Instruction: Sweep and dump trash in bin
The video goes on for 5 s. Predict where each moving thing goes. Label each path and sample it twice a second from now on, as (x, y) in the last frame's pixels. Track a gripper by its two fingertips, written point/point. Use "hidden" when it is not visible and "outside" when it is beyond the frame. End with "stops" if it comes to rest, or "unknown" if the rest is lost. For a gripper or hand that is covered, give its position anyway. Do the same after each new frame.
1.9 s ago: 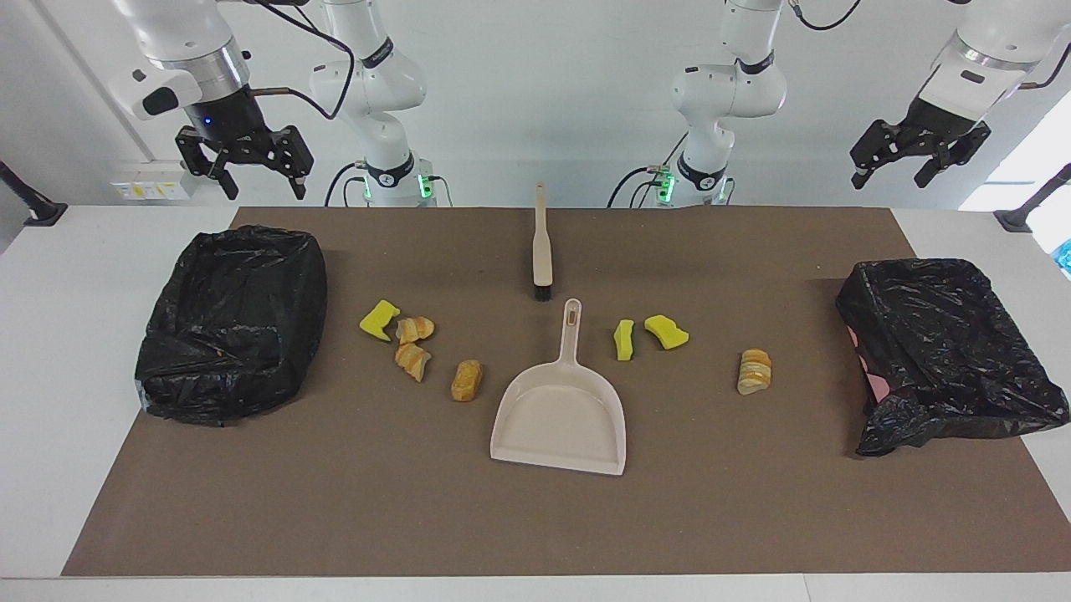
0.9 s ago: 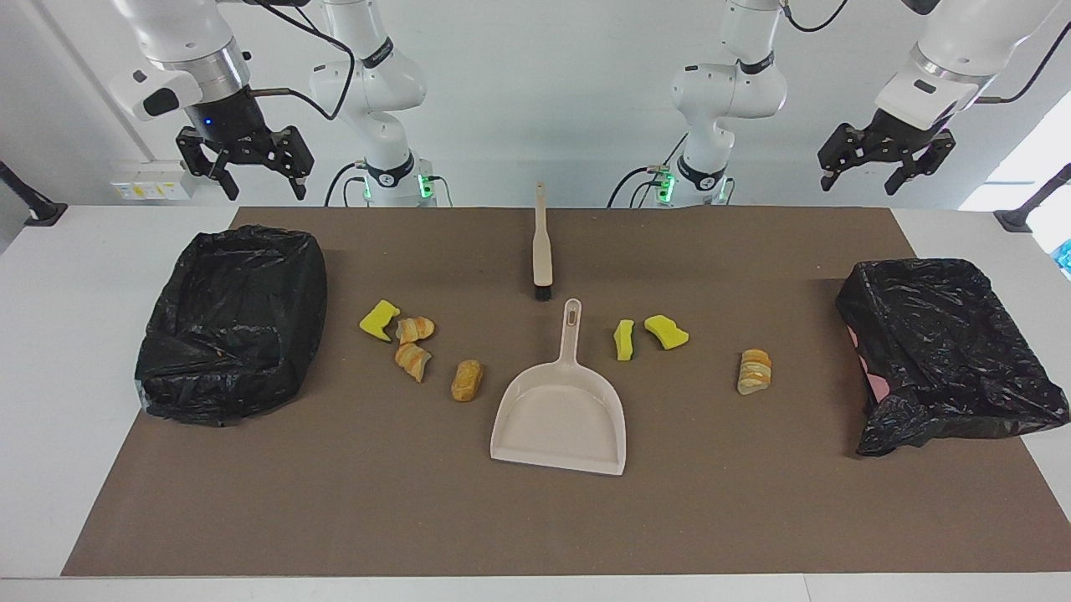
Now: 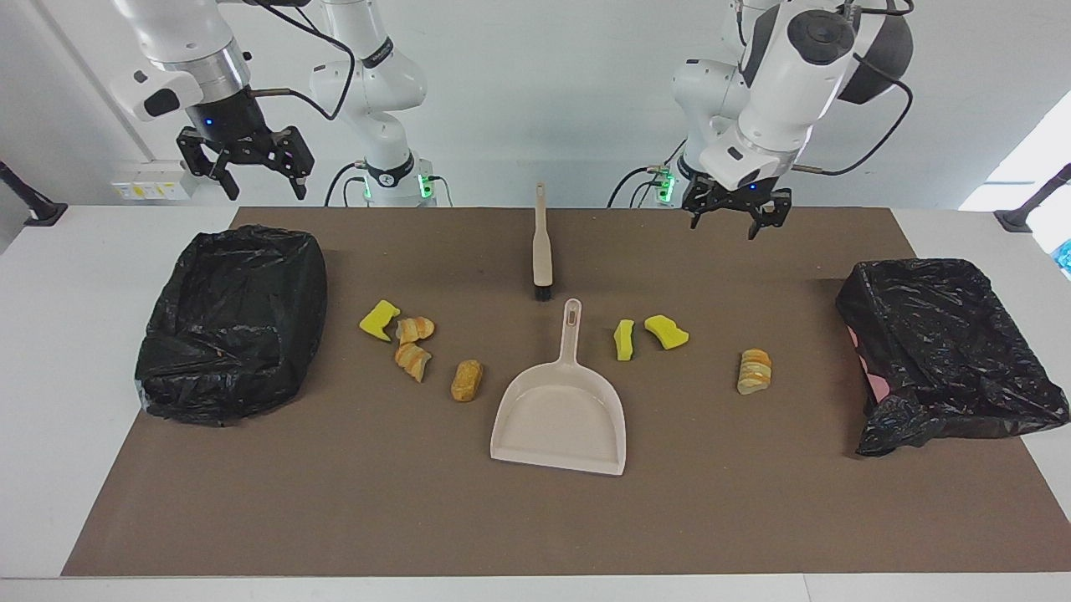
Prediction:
beige hand brush: (542, 251) (542, 251) (542, 251) (542, 251) (542, 251) (554, 250) (572, 249) (616, 262) (672, 282) (735, 309) (797, 343)
robot's left gripper: (696, 226)/(749, 235) (616, 232)/(664, 240) (546, 238)/(590, 242) (524, 233)/(564, 236) (527, 220)/(565, 222) (539, 226)/(551, 227) (554, 222)/(565, 222) (597, 227)/(608, 225) (654, 243)/(666, 242) (722, 269)/(734, 269) (790, 310)/(803, 312)
robot's right gripper: (237, 195)/(299, 196) (238, 195)/(300, 195) (239, 194)/(301, 194) (239, 194)/(301, 194) (240, 193)/(301, 194) (240, 194)/(301, 194) (240, 194)/(302, 194) (289, 206)/(350, 205) (398, 273)/(454, 272) (499, 306)/(549, 312) (541, 324)/(588, 328)

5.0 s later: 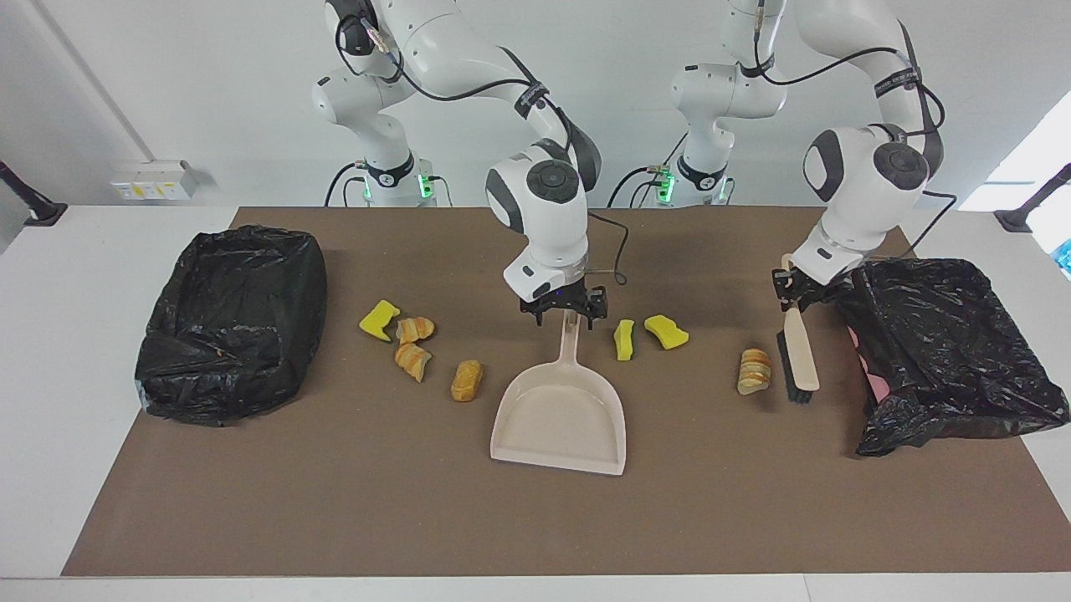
beige hand brush: (797, 341) (805, 356) (755, 340) (713, 324) (700, 319) (693, 316) (689, 316) (677, 314) (635, 303) (605, 295) (626, 301)
beige dustpan: (561, 406) (561, 406) (562, 405) (575, 409) (563, 378) (546, 340) (544, 318) (552, 312) stops
yellow sponge piece: (624, 339) (624, 339) (624, 339) (624, 339) (624, 339) (624, 339) (623, 339) (616, 339) (580, 330) (553, 324) (548, 325)
yellow sponge piece: (666, 331) (666, 331) (666, 331) (649, 324) (641, 321) (634, 319) (632, 318) (621, 314) (601, 299) (582, 292) (594, 304)
striped bread piece: (755, 371) (755, 371) (726, 366) (687, 350) (676, 346) (670, 345) (666, 344) (653, 341) (611, 330) (580, 323) (581, 328)
robot's left gripper: (785, 306)/(798, 307) (797, 325)/(810, 326) (750, 309)/(762, 310) (704, 291)/(716, 291) (685, 285)/(697, 285) (683, 286)/(695, 286) (682, 285)/(694, 285) (668, 284)/(679, 284) (639, 278)/(650, 279) (589, 260)/(600, 261) (614, 271)/(625, 271)
robot's right gripper: (542, 322)/(588, 326) (542, 326)/(586, 330) (547, 331)/(577, 333) (554, 336)/(569, 335) (519, 333)/(533, 326) (474, 303)/(483, 291) (469, 295)/(474, 282) (483, 292)/(488, 280) stops

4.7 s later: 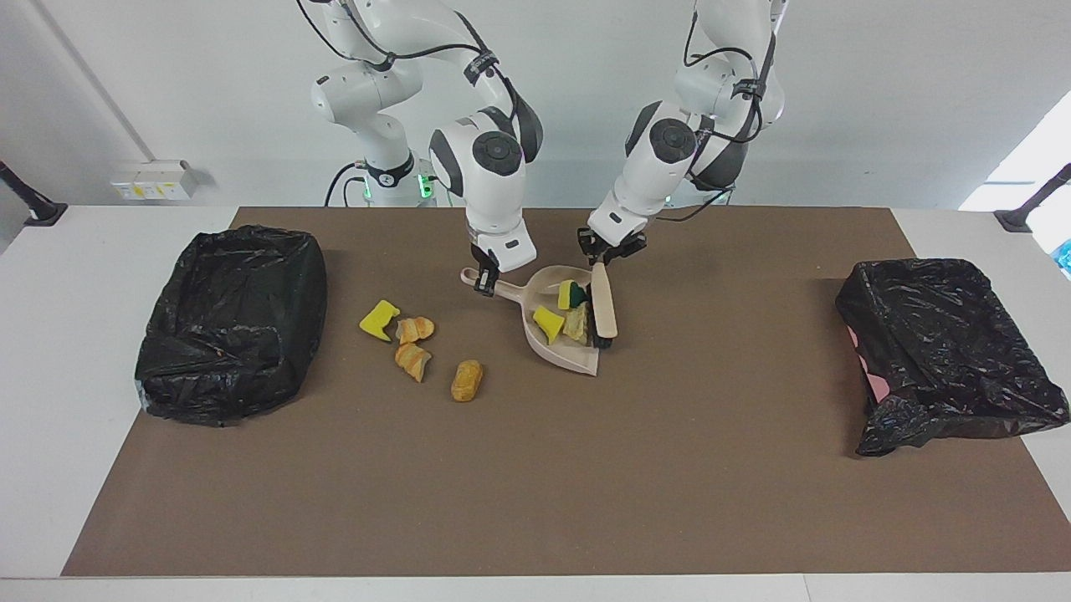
beige hand brush: (601, 294) (649, 308) (659, 309) (615, 297) (597, 293) (640, 305) (646, 306) (610, 287) (585, 265) (578, 257) (577, 256)
beige dustpan: (554, 314) (554, 318) (554, 318) (554, 318) (554, 318) (547, 323) (511, 323) (384, 288) (271, 265) (216, 258) (203, 262)
yellow sponge piece: (549, 324) (547, 326) (547, 326) (541, 325) (537, 324) (533, 330) (493, 330) (364, 296) (250, 272) (201, 266) (220, 277)
yellow sponge piece: (572, 294) (614, 313) (616, 319) (584, 305) (572, 298) (571, 305) (537, 305) (413, 266) (303, 242) (252, 239) (248, 247)
striped bread piece: (576, 324) (586, 331) (586, 331) (572, 326) (568, 324) (566, 330) (530, 330) (402, 292) (289, 267) (240, 264) (254, 275)
robot's left gripper: (591, 262)/(602, 263) (635, 277)/(647, 277) (649, 281)/(660, 280) (604, 265)/(616, 265) (586, 260)/(597, 261) (631, 279)/(642, 278) (637, 280)/(648, 280) (600, 259)/(611, 259) (571, 236)/(582, 235) (558, 232)/(584, 231) (573, 253)/(611, 249)
robot's right gripper: (488, 295)/(492, 283) (488, 295)/(493, 283) (488, 295)/(493, 283) (488, 295)/(493, 283) (488, 295)/(493, 283) (483, 297)/(488, 285) (443, 296)/(450, 284) (301, 255)/(310, 242) (179, 231)/(191, 219) (113, 221)/(124, 208) (109, 231)/(117, 217)

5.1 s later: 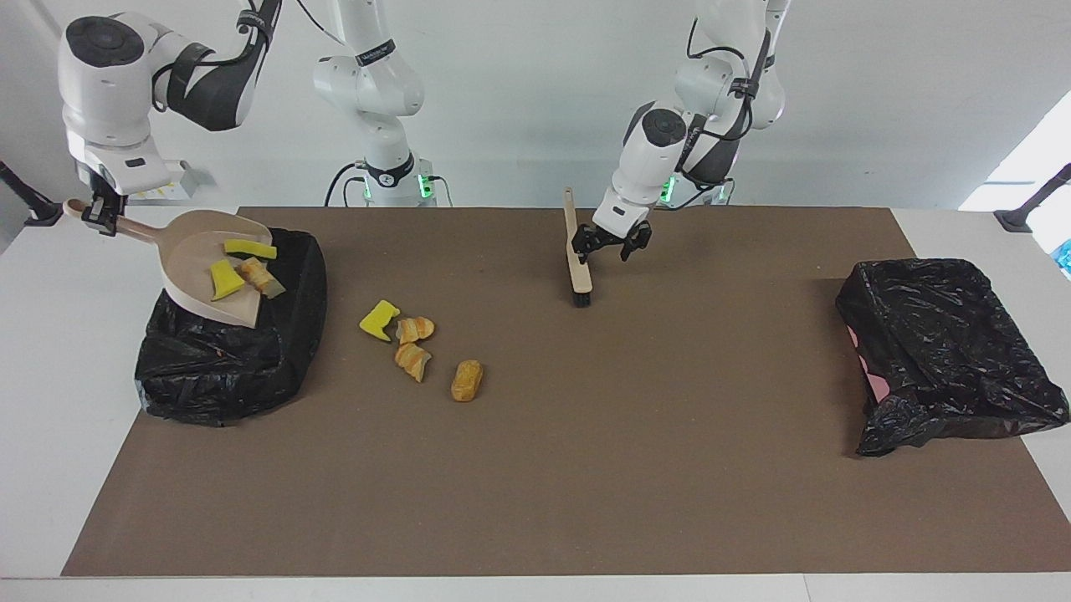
beige dustpan: (203, 263) (183, 263) (169, 249) (174, 238) (187, 224) (209, 205) (297, 244) (388, 296) (476, 343) (552, 384) (593, 412)
yellow sponge piece: (226, 279) (214, 286) (205, 277) (238, 282) (248, 271) (233, 271) stops
robot's left gripper: (580, 260)/(619, 257) (638, 298)/(681, 298) (727, 305)/(775, 308) (793, 296)/(844, 299) (823, 265)/(877, 268) (826, 256)/(880, 258) (823, 258)/(878, 259) (813, 251)/(870, 253) (806, 237)/(863, 239) (800, 242)/(857, 245) (775, 253)/(832, 258)
robot's right gripper: (107, 232)/(114, 218) (89, 230)/(95, 216) (64, 207)/(71, 192) (95, 192)/(100, 178) (112, 177)/(117, 163) (126, 147)/(133, 135) (207, 186)/(219, 177) (323, 225)/(340, 220) (442, 261)/(460, 258) (537, 306)/(554, 304) (575, 338)/(590, 336)

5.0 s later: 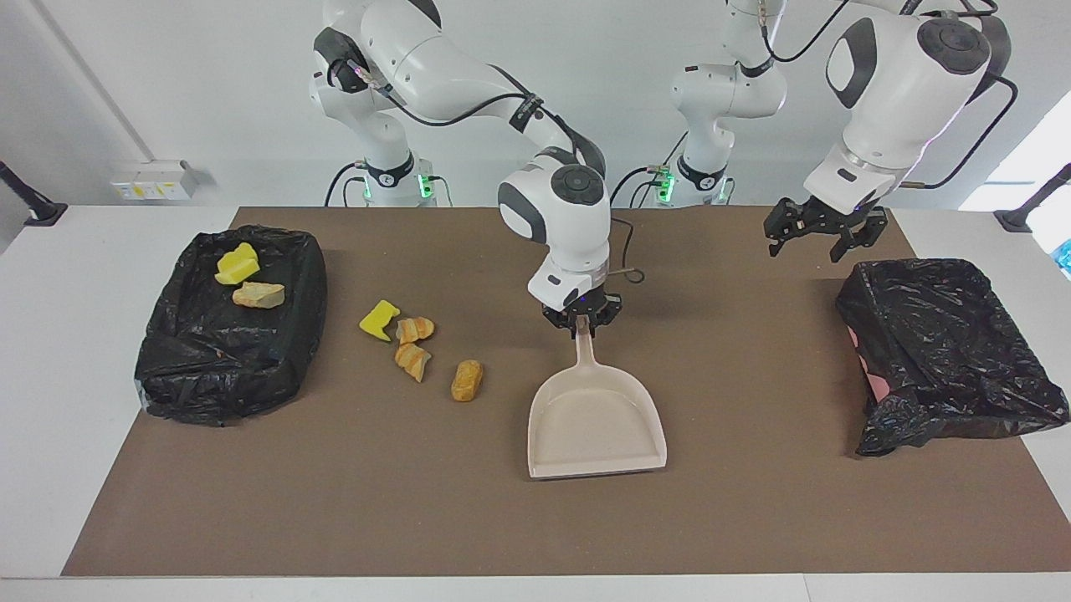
beige hand brush: hidden hidden (577, 256) (577, 256) hidden (577, 256) (571, 257) (539, 273) (436, 311) (371, 318) (360, 318)
beige dustpan: (594, 411) (582, 418) (582, 418) (582, 418) (582, 418) (597, 421) (619, 432) (658, 435) (661, 411) (621, 367) (575, 357)
robot's left gripper: (778, 252)/(835, 256) (740, 282)/(795, 286) (703, 325)/(755, 328) (634, 350)/(684, 349) (559, 345)/(604, 338) (572, 351)/(590, 348) (600, 360)/(617, 359) (673, 357)/(691, 363) (713, 348)/(728, 360) (696, 339)/(702, 355) (636, 332)/(640, 345)
robot's right gripper: (575, 336)/(591, 335) (565, 341)/(587, 340) (542, 282)/(590, 281) (548, 218)/(590, 212) (545, 217)/(582, 210) (553, 216)/(580, 210) (557, 226)/(568, 224) (530, 233)/(542, 232) (431, 269)/(444, 270) (365, 270)/(379, 271) (351, 270)/(364, 271)

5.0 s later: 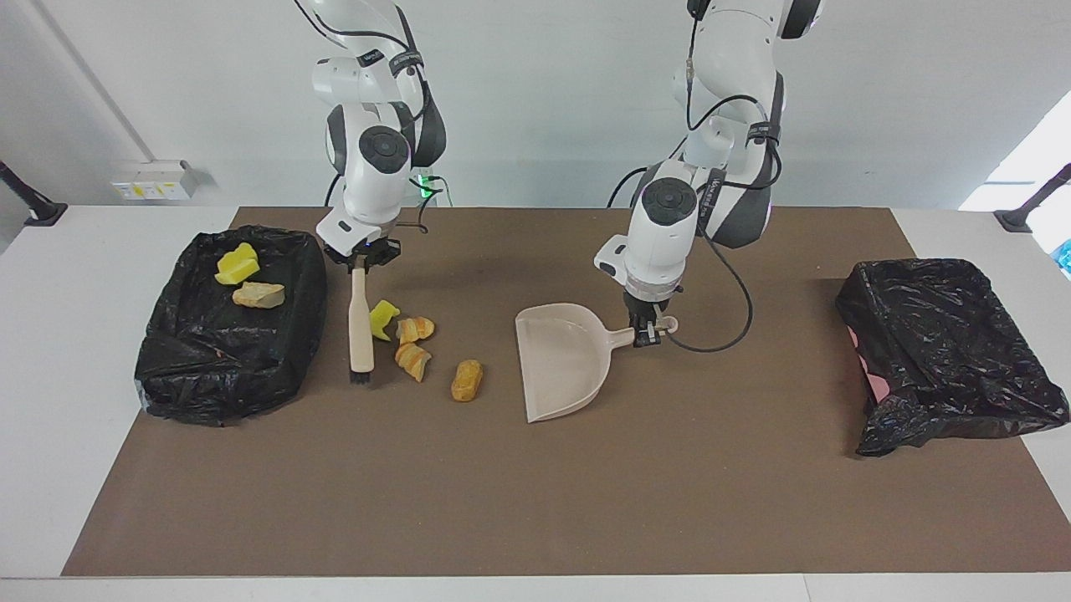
beige hand brush: (360, 318) (408, 317) (465, 314) (478, 313) (497, 303) (457, 321) (454, 372) (488, 357) (468, 327) (461, 311) (500, 282)
beige dustpan: (572, 356) (558, 350) (551, 345) (551, 344) (551, 344) (551, 344) (551, 344) (551, 344) (556, 354) (569, 360) (612, 370)
yellow sponge piece: (380, 319) (422, 312) (466, 316) (472, 316) (515, 301) (514, 301) (514, 301) (514, 301) (517, 310) (529, 316) (570, 321)
croissant piece: (415, 329) (450, 326) (485, 323) (494, 324) (520, 320) (520, 319) (520, 319) (520, 319) (525, 330) (537, 336) (576, 342)
croissant piece: (412, 360) (440, 361) (488, 360) (510, 358) (522, 356) (522, 356) (522, 356) (527, 351) (533, 360) (546, 367) (588, 376)
golden bread roll: (467, 380) (467, 380) (488, 388) (500, 395) (500, 393) (500, 393) (500, 393) (523, 381) (538, 388) (552, 396) (597, 410)
robot's left gripper: (635, 331)/(639, 345) (620, 324)/(624, 337) (611, 317)/(615, 331) (610, 316)/(615, 329) (610, 315)/(614, 328) (610, 315)/(615, 328) (610, 315)/(615, 328) (610, 315)/(615, 328) (616, 326)/(621, 339) (633, 336)/(639, 350) (677, 346)/(685, 360)
robot's right gripper: (351, 270)/(364, 271) (392, 273)/(404, 272) (454, 268)/(466, 267) (488, 264)/(499, 261) (485, 253)/(498, 250) (410, 289)/(424, 286) (422, 333)/(435, 329) (470, 306)/(482, 302) (456, 277)/(469, 276) (470, 248)/(483, 247) (493, 239)/(505, 239)

